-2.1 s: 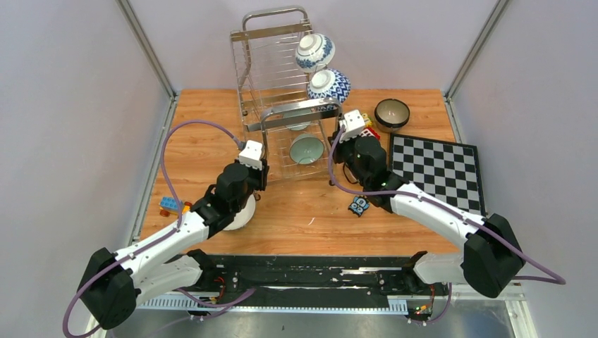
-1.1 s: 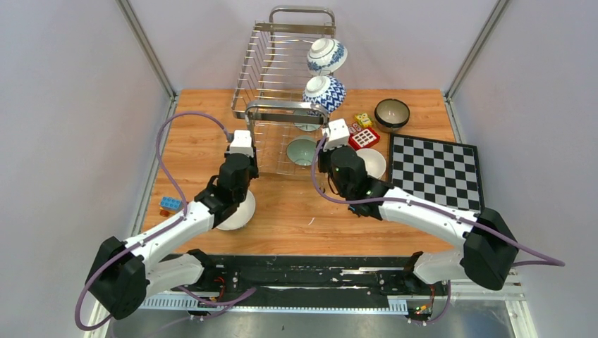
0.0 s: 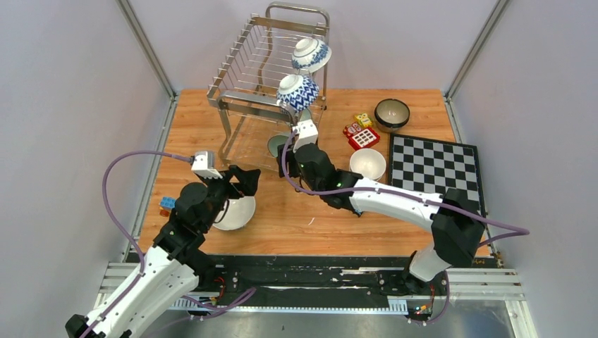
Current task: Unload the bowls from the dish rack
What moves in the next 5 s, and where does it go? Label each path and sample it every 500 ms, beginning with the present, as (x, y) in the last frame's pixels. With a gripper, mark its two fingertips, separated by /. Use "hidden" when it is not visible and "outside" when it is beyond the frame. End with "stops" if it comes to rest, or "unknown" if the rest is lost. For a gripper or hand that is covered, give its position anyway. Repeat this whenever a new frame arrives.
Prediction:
blue zigzag bowl: (298, 92) (298, 92) (298, 92) (296, 94) (288, 100) (281, 105) (280, 108) (279, 108) (283, 110) (273, 100) (245, 96)
white bowl with blue flowers: (311, 55) (311, 55) (311, 55) (311, 56) (307, 62) (305, 67) (305, 69) (305, 70) (316, 75) (317, 73) (298, 80)
pale green bowl: (299, 118) (299, 118) (299, 118) (298, 119) (296, 123) (294, 127) (294, 128) (293, 129) (304, 130) (310, 127) (303, 132)
pale green bowl with dark motif: (284, 148) (284, 148) (284, 148) (283, 149) (277, 153) (273, 156) (272, 157) (272, 158) (278, 159) (276, 149) (263, 145)
robot's left gripper: (235, 171)/(259, 170) (269, 170)/(291, 184) (286, 155)/(308, 164) (299, 147)/(302, 148) (285, 155)/(287, 155) (279, 162)/(282, 163) (279, 164)/(281, 164) (278, 165)/(281, 166) (276, 163)/(279, 164) (260, 149)/(264, 150) (227, 141)/(232, 140)
robot's right gripper: (277, 159)/(296, 153) (320, 184)/(343, 169) (348, 193)/(372, 183) (343, 190)/(367, 182) (341, 148)/(364, 148) (326, 98)/(349, 98) (318, 81)/(338, 78) (325, 76)/(329, 75) (341, 83)/(345, 83) (350, 89)/(355, 89) (341, 107)/(346, 107)

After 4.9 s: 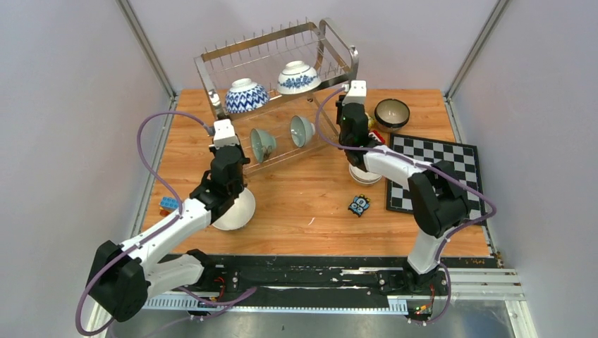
white bowl with blue flowers: (299, 78) (291, 89) (294, 91) (294, 92) stops
pale green bowl: (303, 131) (302, 141) (307, 144) stops
robot's left gripper: (232, 142)/(236, 141) (217, 138)/(222, 136) (220, 130)/(225, 129) (220, 131)/(225, 129) (215, 144)/(236, 139) (200, 164)/(227, 154) (219, 180)/(244, 175) (247, 195)/(273, 197) (272, 182)/(295, 183) (292, 162)/(311, 166) (301, 150)/(314, 152)
robot's right gripper: (342, 103)/(347, 103) (341, 124)/(346, 124) (344, 134)/(349, 133) (342, 138)/(350, 138) (328, 153)/(350, 147) (331, 163)/(359, 151) (345, 182)/(373, 174) (353, 197)/(378, 191) (352, 205)/(375, 200) stops

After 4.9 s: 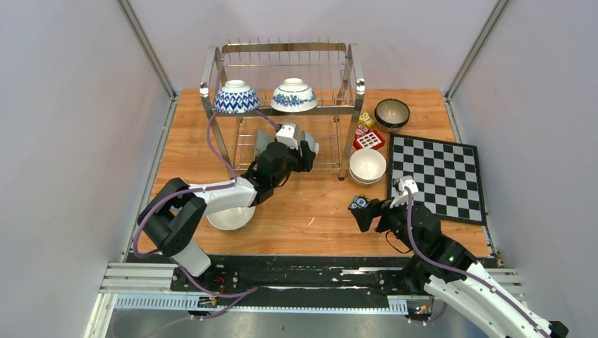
pale green bowl: (306, 148) (306, 148) (307, 147) (307, 147) (306, 147) (305, 149) (303, 152) (298, 158) (294, 173) (288, 197) (288, 204)
robot's left gripper: (300, 150)/(315, 153) (304, 150)/(313, 152) (310, 148)/(313, 149) (310, 148)/(312, 149) (307, 148)/(309, 148) (309, 146)/(310, 147) (306, 149)/(306, 149) (297, 155)/(297, 155) (293, 169)/(293, 169) (292, 197)/(293, 198) (295, 211)/(296, 212)
robot's right gripper: (353, 209)/(374, 203) (353, 210)/(375, 204) (354, 211)/(375, 205) (354, 211)/(375, 206) (355, 211)/(376, 206) (355, 210)/(376, 205) (357, 210)/(378, 206) (357, 210)/(378, 206) (361, 205)/(383, 201) (363, 198)/(386, 194) (350, 205)/(373, 200)

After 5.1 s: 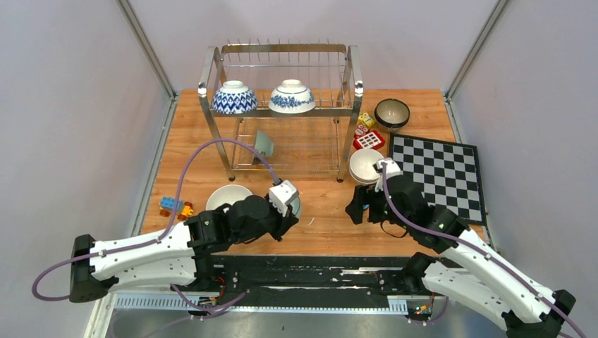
pale green bowl: (289, 205) (291, 210) (300, 220) (306, 233) (306, 234) (308, 234) (325, 233) (332, 228) (327, 223) stops
robot's left gripper: (297, 218)/(298, 219) (301, 226)/(301, 227) (306, 246)/(306, 247) (307, 253)/(306, 254) (306, 254)/(306, 255) (307, 254)/(307, 256) (289, 213)/(308, 240) (286, 216)/(312, 218) (294, 220)/(318, 223) (304, 221)/(311, 222) (307, 220)/(308, 220)
robot's right gripper: (347, 208)/(369, 203) (338, 215)/(359, 207) (327, 215)/(344, 202) (318, 224)/(330, 213) (316, 224)/(323, 217) (318, 223)/(319, 223) (344, 223)/(344, 223) (350, 221)/(351, 221) (343, 219)/(344, 219) (341, 220)/(341, 220) (339, 222)/(340, 222)

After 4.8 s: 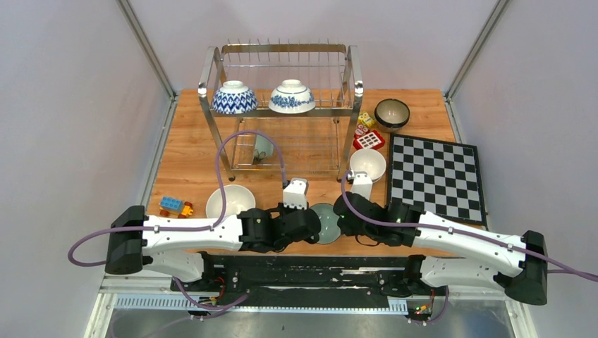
pale green bowl: (324, 223) (322, 231) (327, 232) (333, 233) (336, 235) (341, 236) (345, 233) stops
robot's left gripper: (307, 221)/(308, 221) (305, 226)/(306, 226) (305, 227)/(305, 227) (276, 223)/(303, 228) (257, 219)/(283, 224) (253, 219)/(279, 224) (250, 217)/(276, 222) (244, 215)/(271, 220) (228, 191)/(258, 194) (244, 175)/(271, 176) (248, 167)/(274, 169)
robot's right gripper: (340, 222)/(340, 222) (332, 222)/(343, 219) (335, 226)/(335, 226) (344, 226)/(344, 226) (353, 234)/(354, 234) (356, 236)/(357, 236) (359, 235)/(363, 236) (352, 235)/(368, 236) (350, 214)/(367, 212) (340, 220)/(353, 214) (341, 222)/(353, 215)

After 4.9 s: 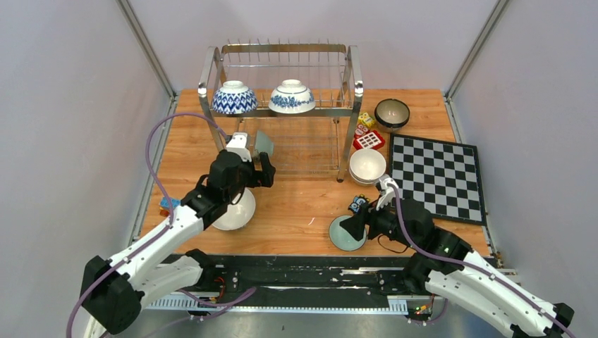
pale green bowl with dark motif: (263, 147) (263, 147) (263, 145) (263, 145) (264, 145) (264, 144) (265, 144) (268, 145) (274, 149) stops
robot's left gripper: (248, 166)/(274, 168) (250, 167)/(272, 165) (245, 154)/(267, 155) (255, 149)/(272, 152) (259, 149)/(270, 151) (261, 148)/(268, 149) (266, 148)/(270, 148) (270, 146)/(273, 147) (277, 145)/(277, 145) (275, 144)/(275, 144) (275, 138)/(275, 138)

